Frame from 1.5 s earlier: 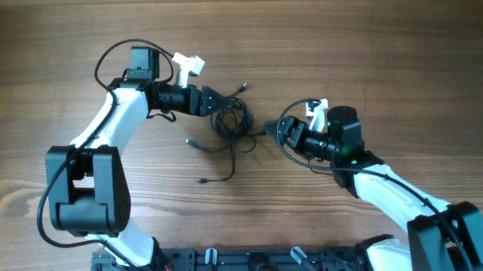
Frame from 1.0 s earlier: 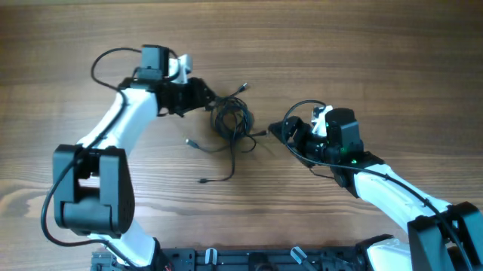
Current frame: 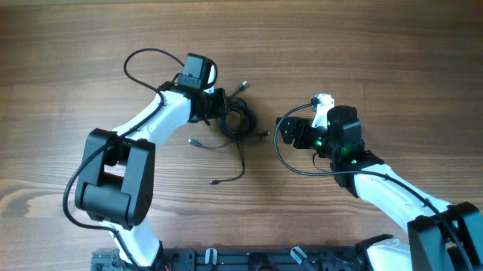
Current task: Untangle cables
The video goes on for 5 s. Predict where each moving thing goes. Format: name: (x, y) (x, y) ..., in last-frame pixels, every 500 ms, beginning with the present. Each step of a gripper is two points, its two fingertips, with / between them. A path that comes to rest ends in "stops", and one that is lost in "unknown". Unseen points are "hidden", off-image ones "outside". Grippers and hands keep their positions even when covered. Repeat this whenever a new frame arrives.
tangled black cable bundle: (236, 127) (245, 132) (253, 137) (256, 140) (256, 140) (252, 136) (251, 133) (251, 133) (249, 132) (248, 131) (238, 113)
robot's left gripper: (221, 109)/(225, 108) (220, 118)/(229, 117) (245, 123)/(245, 123) (232, 102)/(248, 107) (237, 114)/(257, 113) (231, 114)/(249, 113) (233, 94)/(247, 92) (264, 122)/(278, 121) (259, 122)/(268, 121) (257, 126)/(267, 125) (262, 90)/(262, 90)
robot's right gripper: (278, 121)/(297, 121) (269, 118)/(288, 116) (265, 116)/(283, 114) (265, 116)/(284, 113) (265, 115)/(285, 113) (267, 114)/(288, 112) (292, 91)/(308, 94) (311, 107)/(327, 120) (311, 107)/(327, 120) (311, 107)/(327, 120) (300, 104)/(309, 106)

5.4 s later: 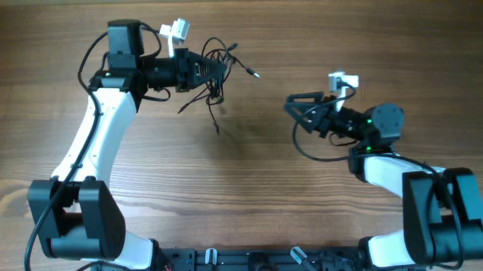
tangled black cable bundle: (216, 75) (223, 87) (231, 90) (234, 92) (238, 95) (241, 97) (244, 112) (246, 126) (247, 134) (256, 136) (259, 137)
robot's left gripper: (224, 69)/(224, 69) (227, 78)/(227, 78) (234, 82)/(234, 82) (248, 91)/(248, 91) (249, 92)/(249, 92) (249, 89)/(249, 89) (229, 85)/(229, 85) (204, 98)/(221, 94) (196, 92)/(223, 83) (208, 104)/(239, 95) (200, 101)/(231, 92)
robot's right gripper: (285, 107)/(287, 100) (248, 105)/(249, 104) (239, 111)/(240, 108) (240, 109)/(242, 104) (239, 109)/(244, 100) (245, 103)/(245, 103) (280, 100)/(280, 100) (290, 131)/(290, 131) (287, 124)/(287, 125) (300, 123)/(300, 123) (315, 129)/(315, 129)

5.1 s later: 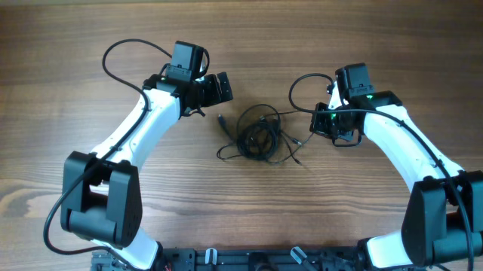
tangled black cable bundle: (259, 138) (259, 138) (264, 134) (269, 131) (272, 132) (272, 132) (269, 129) (246, 112) (231, 105) (229, 114) (232, 125)
robot's left gripper: (199, 100)/(230, 90) (228, 114)/(252, 111) (219, 109)/(237, 107) (231, 117)/(251, 114) (222, 96)/(240, 93) (260, 122)/(276, 126) (265, 128)/(270, 131) (254, 110)/(254, 110) (225, 83)/(225, 83) (225, 91)/(225, 91) (214, 102)/(233, 98)
robot's right gripper: (314, 128)/(314, 128) (315, 127)/(316, 127) (326, 130)/(327, 130) (338, 129)/(339, 129) (331, 118)/(355, 125) (335, 115)/(360, 124) (330, 117)/(355, 127) (311, 112)/(335, 117) (282, 104)/(296, 105) (267, 112)/(282, 117) (271, 110)/(284, 117)

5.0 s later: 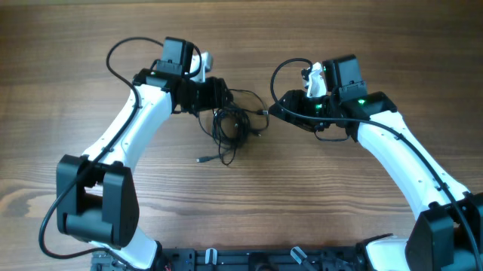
tangled black cable bundle: (232, 125) (235, 129) (237, 129) (237, 129) (237, 128) (235, 127) (235, 126) (235, 126) (237, 112) (235, 93) (241, 89)
robot's left gripper: (214, 102)/(233, 98) (245, 121)/(252, 122) (241, 117)/(254, 116) (241, 120)/(250, 119) (241, 119)/(252, 118) (246, 128)/(254, 128) (242, 129)/(253, 130) (239, 133)/(248, 133) (245, 139)/(245, 139) (228, 88)/(228, 88) (235, 88)/(235, 88)
robot's right gripper: (271, 110)/(284, 117) (303, 106)/(310, 110) (304, 108)/(311, 111) (304, 108)/(311, 111) (304, 109)/(311, 112) (304, 110)/(311, 114) (305, 110)/(311, 114) (304, 110)/(311, 114) (305, 110)/(311, 114) (274, 91)/(280, 94) (262, 78)/(267, 86)

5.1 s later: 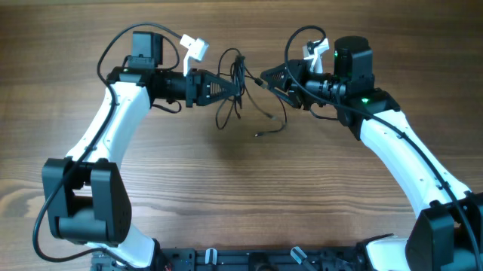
tangled black cable bundle: (241, 89) (258, 97) (262, 103) (251, 106) (239, 103) (243, 103) (246, 105) stops
robot's left gripper: (237, 90)/(237, 90) (256, 100)/(256, 100) (262, 107)/(262, 107) (247, 104)/(247, 104) (234, 97)/(234, 97) (235, 95)/(235, 95) (243, 99)/(243, 99) (243, 99)/(243, 103) (220, 97)/(226, 98) (228, 100)/(229, 100) (237, 108)/(239, 107)
robot's right gripper: (263, 75)/(268, 85) (260, 74)/(266, 88) (272, 94)/(272, 94) (290, 107)/(291, 107) (256, 86)/(266, 94) (246, 84)/(253, 88) (245, 86)/(249, 87) (248, 89)/(248, 89) stops

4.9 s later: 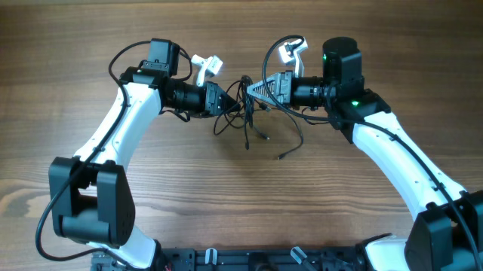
tangled black cable bundle: (246, 108) (248, 108) (249, 108) (250, 109) (250, 109) (251, 110) (252, 111) (253, 112) (259, 115) (262, 119) (263, 120)
robot's left gripper: (237, 108)/(239, 107) (239, 108)/(243, 106) (251, 105)/(251, 105) (254, 98)/(258, 98) (225, 96)/(241, 93) (230, 89)/(239, 85) (240, 90)/(251, 76) (243, 85)/(253, 66) (260, 84)/(263, 79) (257, 96)/(267, 86) (263, 86)/(263, 85)

